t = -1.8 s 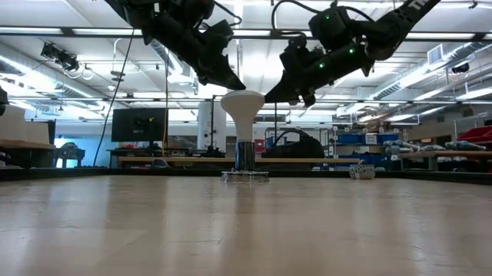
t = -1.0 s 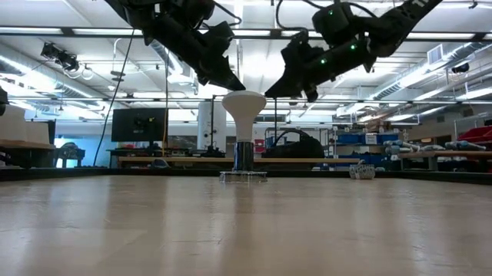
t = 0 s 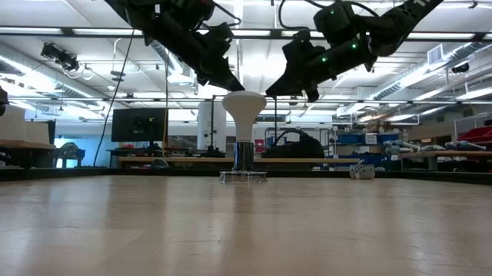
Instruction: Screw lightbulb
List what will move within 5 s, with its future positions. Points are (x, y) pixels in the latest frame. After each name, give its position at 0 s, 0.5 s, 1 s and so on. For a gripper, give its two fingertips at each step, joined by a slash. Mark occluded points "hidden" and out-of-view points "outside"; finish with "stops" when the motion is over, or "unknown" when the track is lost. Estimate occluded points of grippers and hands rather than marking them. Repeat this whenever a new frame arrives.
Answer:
robot's right gripper: (266, 93)/(267, 93) (264, 88)/(265, 89) (266, 88)/(266, 88) (261, 102)/(261, 102) (262, 98)/(262, 98) (258, 100)/(259, 100) (258, 95)/(258, 96) (257, 99)/(257, 99) (257, 90)/(257, 91) (257, 99)/(257, 100) (258, 92)/(258, 92)

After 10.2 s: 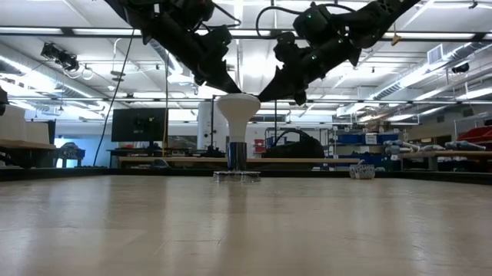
white lightbulb: (238, 119) (236, 119) (234, 119) (233, 119) (233, 119) (234, 119) (234, 119) (234, 119) (228, 119) stops
chrome lamp socket base: (237, 164) (233, 164) (232, 164) (230, 164) stops
robot's left gripper: (240, 98)/(240, 98) (240, 98)/(240, 98) (239, 100)/(239, 100) (238, 101)/(238, 101) (238, 101)/(238, 101) (238, 101)/(238, 101) (241, 101)/(241, 101) (239, 101)/(239, 101) (233, 92)/(233, 92) (235, 89)/(235, 89) (223, 92)/(223, 92)
robot's right gripper: (257, 100)/(257, 100) (249, 91)/(250, 92) (254, 102)/(254, 102) (249, 93)/(249, 93) (254, 99)/(254, 99) (258, 100)/(259, 100) (259, 110)/(259, 110) (256, 104)/(256, 105) (255, 103)/(255, 103) (255, 103)/(255, 103) (252, 98)/(252, 99)

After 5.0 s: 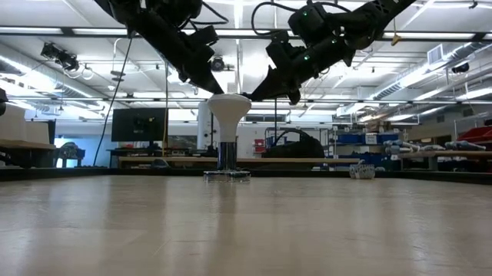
robot's right gripper: (252, 98)/(252, 99) (251, 101)/(252, 102) (245, 95)/(245, 95) (251, 97)/(251, 97) (250, 96)/(250, 96) (248, 82)/(248, 82) (249, 100)/(250, 100) (246, 103)/(247, 103) (245, 98)/(245, 99) (243, 95)/(243, 95) (242, 99)/(242, 99)

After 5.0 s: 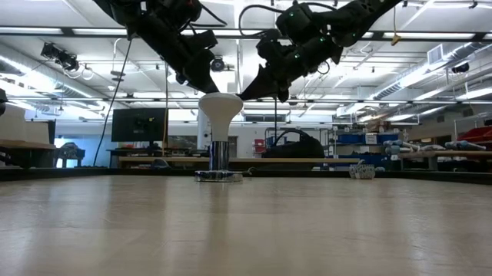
robot's left gripper: (220, 98)/(220, 98) (221, 97)/(221, 97) (224, 94)/(224, 94) (227, 75)/(227, 75) (207, 74)/(207, 74) (211, 93)/(211, 93) (209, 95)/(209, 95) (208, 98)/(208, 98) (208, 97)/(208, 97) (202, 78)/(202, 78) (185, 111)/(185, 111)

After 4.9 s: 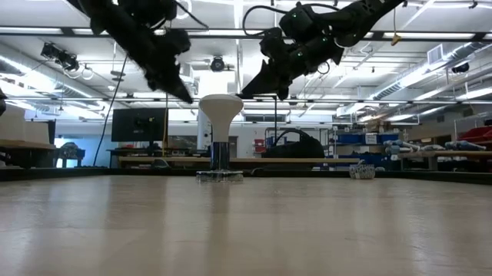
robot's left gripper: (192, 100)/(192, 100) (195, 129)/(195, 129) (206, 105)/(206, 105) (216, 72)/(216, 72) (223, 94)/(223, 94) (220, 97)/(220, 97) (220, 98)/(220, 98) (219, 99)/(219, 99) (221, 97)/(221, 97) stops

